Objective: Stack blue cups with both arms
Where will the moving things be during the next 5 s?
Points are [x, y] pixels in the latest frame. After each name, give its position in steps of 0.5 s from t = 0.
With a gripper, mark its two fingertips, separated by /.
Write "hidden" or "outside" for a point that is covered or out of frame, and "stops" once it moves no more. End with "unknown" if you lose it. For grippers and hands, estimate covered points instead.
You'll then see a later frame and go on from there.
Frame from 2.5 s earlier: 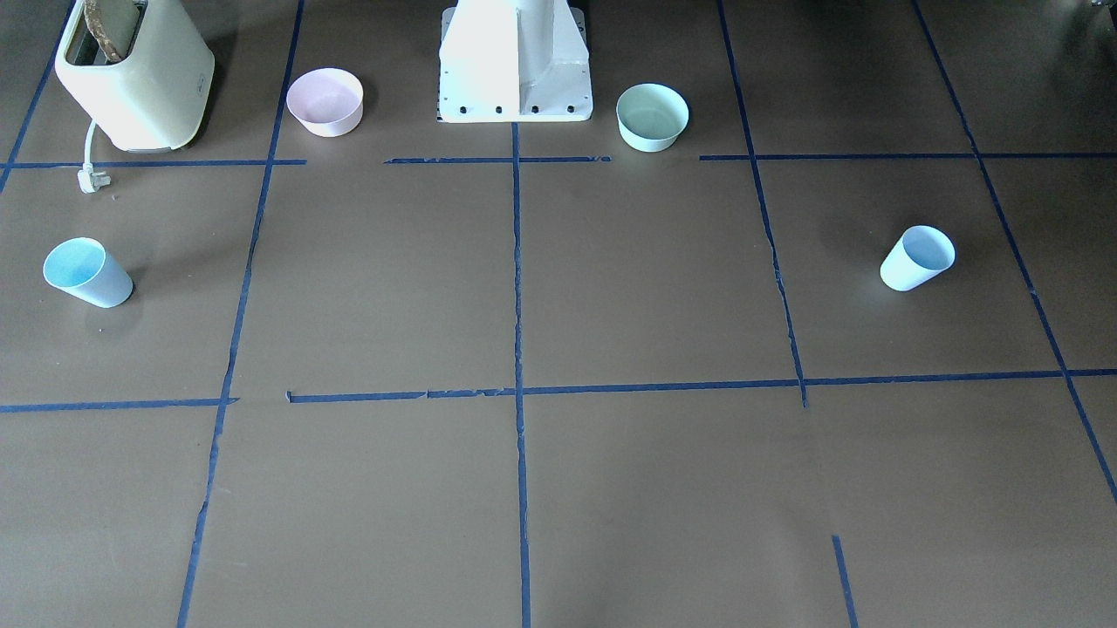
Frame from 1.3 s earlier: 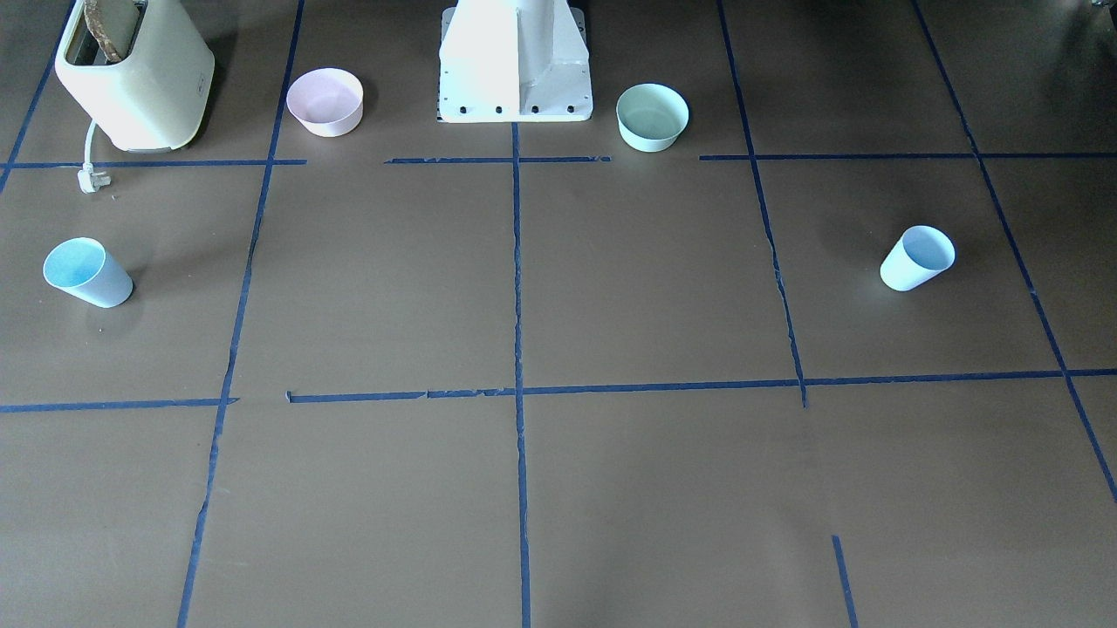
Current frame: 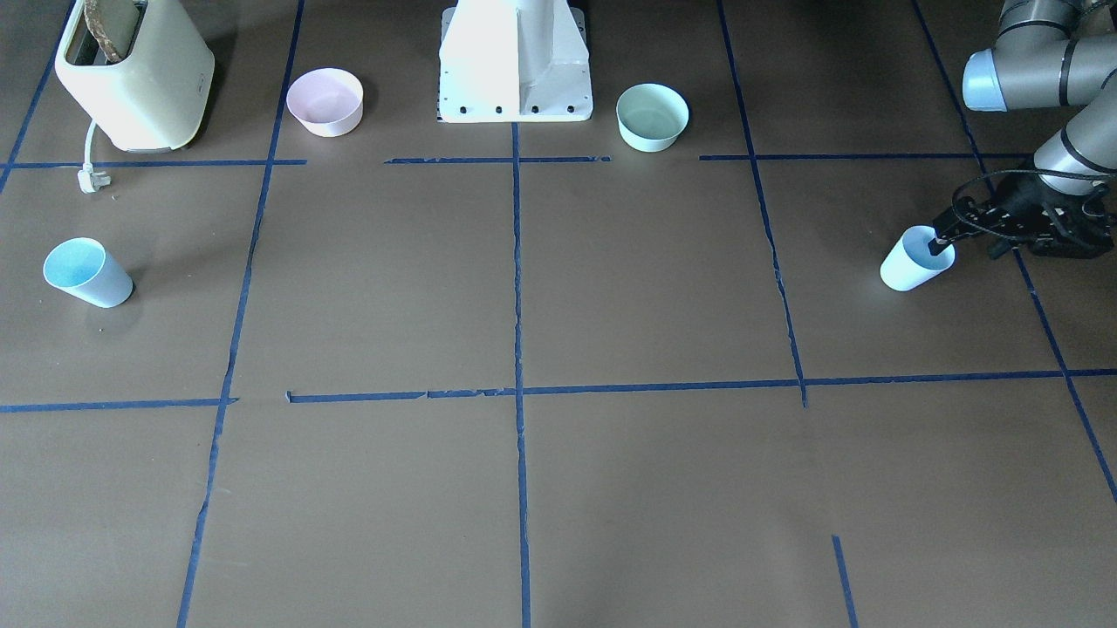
light blue cup: [916, 258] [915, 258] [913, 258] [832, 269] [719, 285] [560, 300] [523, 291] [519, 287] stops
robot's left gripper: [966, 257]/[914, 253] [950, 256]/[900, 254] [918, 261]/[909, 261] [887, 256]/[885, 256] [739, 286]/[737, 286] [564, 295]/[562, 296] [529, 279]/[527, 279] [542, 276]/[514, 278] [575, 255]/[515, 256] [759, 259]/[695, 249] [1061, 278]/[990, 259]

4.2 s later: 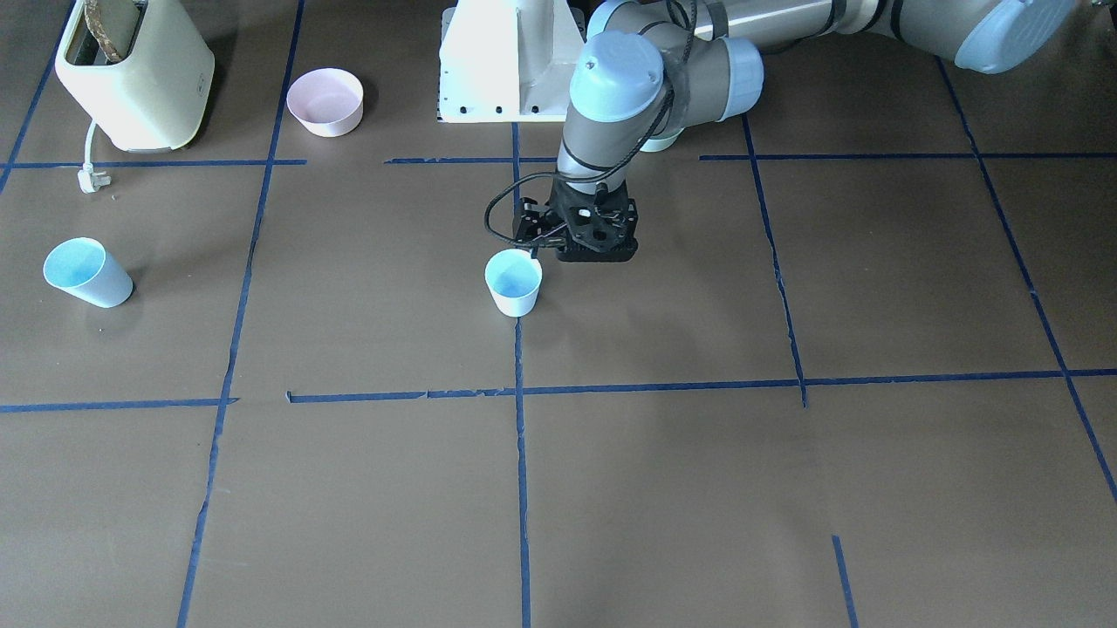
light blue cup: [87, 272] [87, 272] [87, 272] [87, 272] [87, 272] [87, 272] [86, 271] [123, 268] [243, 259] [363, 251] [462, 243]
robot's left gripper: [621, 250]/[559, 247] [861, 271]/[795, 257] outside/[1087, 247] outside outside stops
robot's right gripper: outside outside outside outside [58, 252]/outside [70, 255]/[3, 267] [79, 268]/[19, 278] [65, 278]/[54, 280] [102, 287]/[100, 288] [315, 277]/[312, 277] [465, 231]/[463, 230]

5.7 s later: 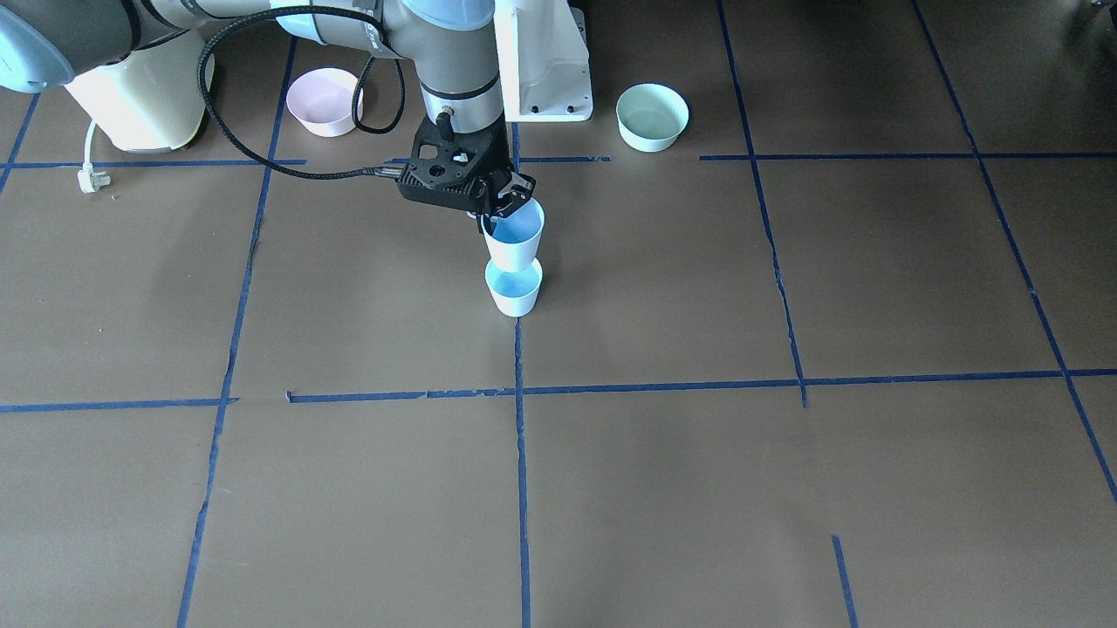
light blue cup: [513, 234] [513, 250] [513, 267] stops
robot's left gripper: outside outside outside outside outside outside/[1101, 206] outside/[1100, 208] outside/[1097, 206] outside/[1097, 203] stops
robot's right gripper: [495, 236]/[492, 235] [493, 242]/[490, 241] [512, 245]/[464, 237] [444, 272]/[375, 269] [148, 301]/[68, 320] outside outside stops

